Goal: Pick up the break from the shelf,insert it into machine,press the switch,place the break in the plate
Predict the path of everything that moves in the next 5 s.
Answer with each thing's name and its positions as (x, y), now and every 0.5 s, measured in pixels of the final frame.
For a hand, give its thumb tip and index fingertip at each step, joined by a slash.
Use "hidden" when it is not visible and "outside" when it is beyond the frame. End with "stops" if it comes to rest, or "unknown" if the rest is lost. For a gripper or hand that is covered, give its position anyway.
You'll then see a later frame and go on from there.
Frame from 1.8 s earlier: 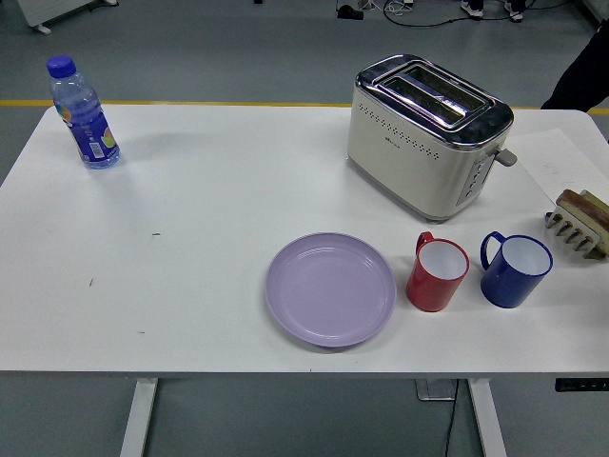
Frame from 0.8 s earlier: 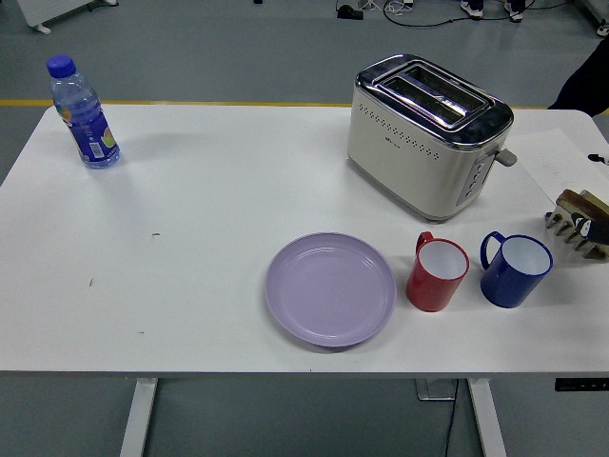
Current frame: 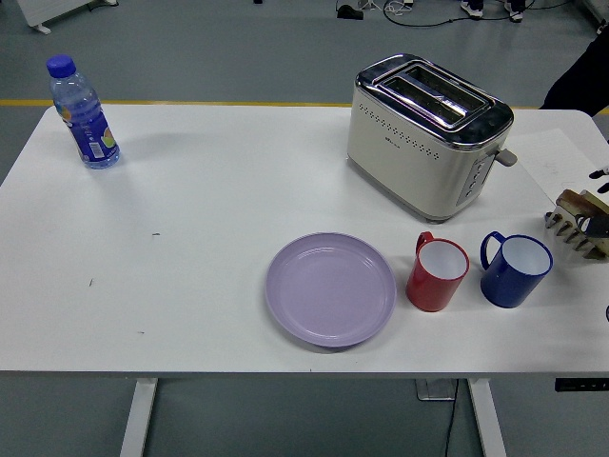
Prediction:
slice of bread: (582, 226) (582, 226) (583, 218) (586, 205) (595, 166) (600, 103) (561, 55) (499, 37) (453, 44) (444, 56) (444, 65)
five-fingered robot hand: (578, 216)/(590, 176) (578, 217)/(585, 192) (586, 204)/(592, 188) (596, 186)/(599, 178) (607, 159)/(607, 152) outside (578, 30)/(582, 25) (513, 6)/(516, 2) (464, 12)/(468, 9) (452, 28)/(457, 22) (453, 38)/(457, 32)

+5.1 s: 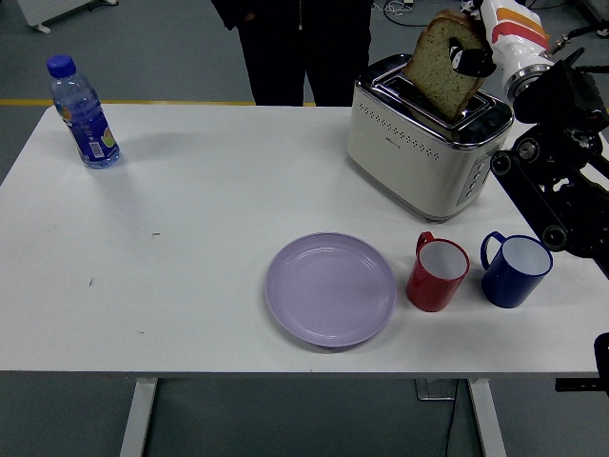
slice of bread: (444, 67) (440, 80) (434, 91) (418, 108) stops
five-fingered robot hand: (453, 40)/(457, 33) (449, 55)/(454, 45) (442, 66)/(450, 41) (435, 69)/(456, 11) (470, 59)/(501, 3) (529, 73)/(542, 32) (550, 116)/(536, 104) (533, 151)/(519, 143) (530, 158)/(515, 151) (526, 163)/(510, 158) (524, 168)/(508, 162)

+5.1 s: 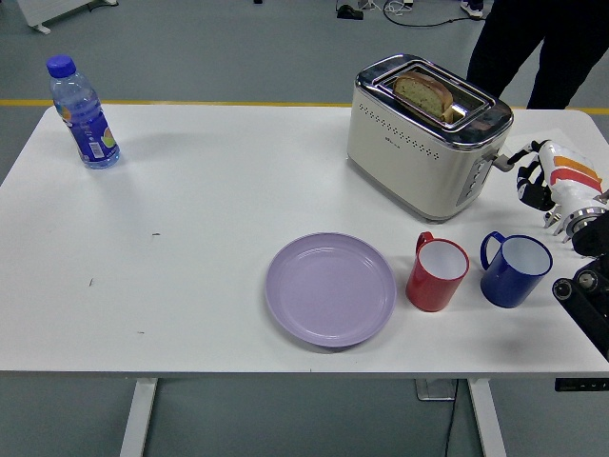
grey toaster lever: (502, 163) (498, 173) (497, 175) (504, 162) (504, 162) (504, 162) (504, 162) (504, 162) (504, 162) hidden hidden
five-fingered robot hand: (523, 169)/(507, 163) (519, 181)/(504, 174) (522, 184)/(506, 178) (540, 170)/(528, 164) (556, 145)/(550, 130) (522, 109)/(544, 66) (467, 74)/(484, 24) (421, 84)/(432, 33) (407, 95)/(417, 48) (402, 100)/(413, 61) (408, 96)/(420, 62)

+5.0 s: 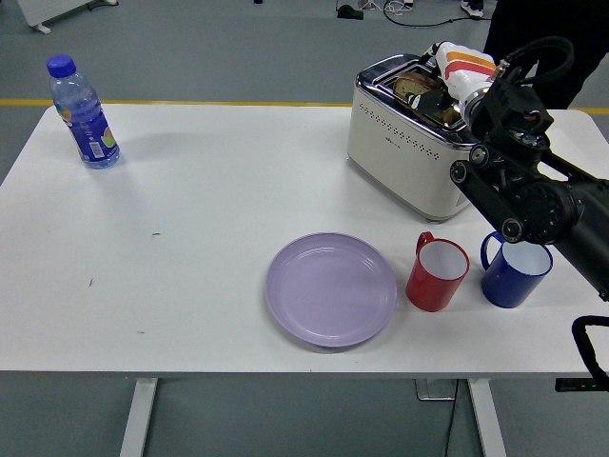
slice of bread: (419, 113) (419, 113) (420, 112) (422, 109) (429, 89) (435, 56) (414, 47) (378, 93) (337, 191) (320, 244) (321, 262)
five-fingered robot hand: (408, 96)/(420, 62) (402, 101)/(416, 69) (407, 96)/(417, 71) (419, 87)/(422, 72) (427, 60)/(430, 49) (434, 23)/(438, 14) (424, 4)/(428, 0) (393, 51)/(395, 41) (344, 152)/(346, 140) (322, 205)/(323, 194) (323, 225)/(324, 214)

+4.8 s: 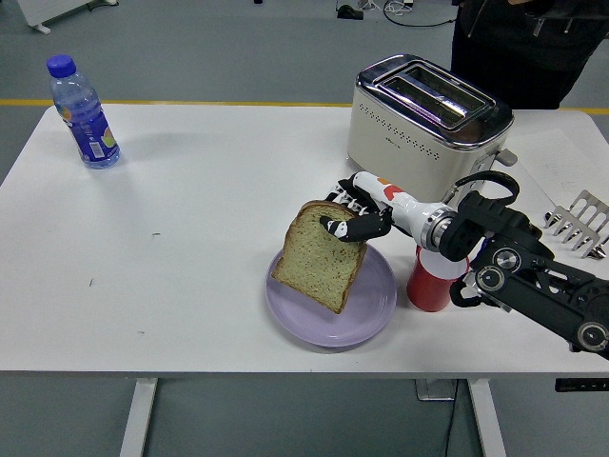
slice of bread: (321, 256) (322, 270) (324, 277) (328, 279) (328, 284) stops
five-fingered robot hand: (323, 219)/(324, 208) (324, 233)/(325, 222) (326, 243)/(325, 229) (324, 243)/(320, 219) (313, 228)/(306, 191) (348, 187)/(334, 162) (470, 145)/(456, 126) outside outside outside outside

